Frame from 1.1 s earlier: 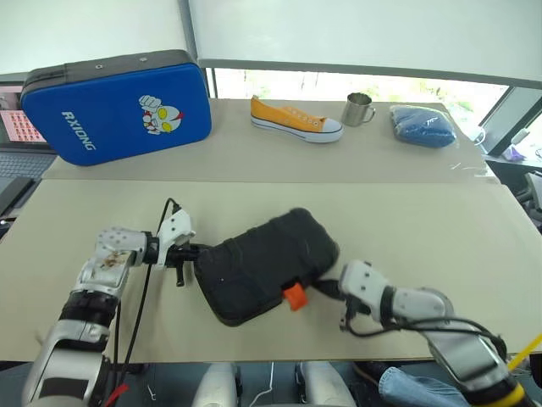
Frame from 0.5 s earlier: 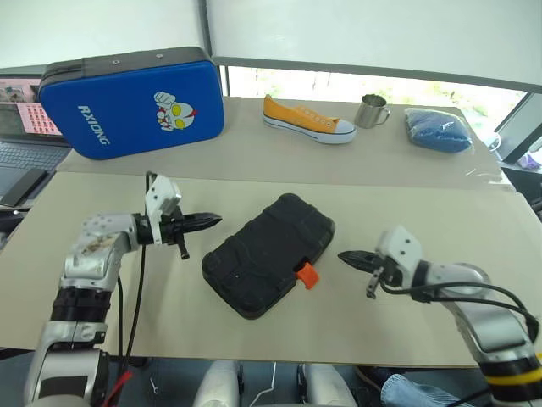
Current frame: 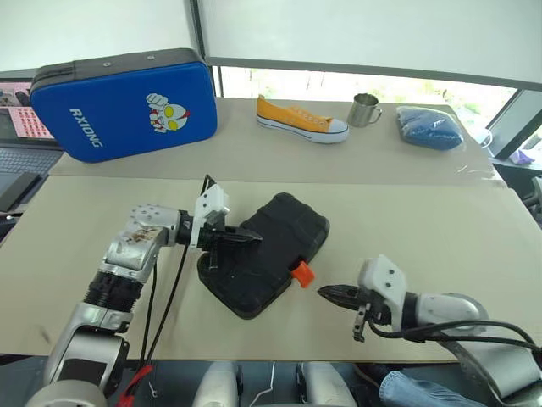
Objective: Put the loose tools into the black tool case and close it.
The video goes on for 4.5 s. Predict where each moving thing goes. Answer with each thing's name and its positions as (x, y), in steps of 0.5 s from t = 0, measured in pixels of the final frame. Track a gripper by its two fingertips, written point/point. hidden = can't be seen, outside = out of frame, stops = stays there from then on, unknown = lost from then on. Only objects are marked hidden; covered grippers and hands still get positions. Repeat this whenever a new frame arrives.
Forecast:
black tool case with orange latch: (263, 255) (263, 255) (262, 255) (261, 255) (260, 254) (261, 255) (255, 254) (248, 254) stops
left gripper: (263, 237)/(261, 240) (261, 235)/(259, 237) (260, 233)/(258, 236) (259, 232)/(257, 235) (259, 232)/(257, 235) (259, 234)/(257, 237) (256, 235)/(254, 237) stops
right gripper: (318, 290)/(318, 293) (309, 277)/(309, 280) (302, 271)/(302, 274) (299, 276)/(299, 279) (290, 282)/(290, 284) (297, 275)/(297, 277) (291, 270)/(291, 273) (285, 270)/(285, 272) stops

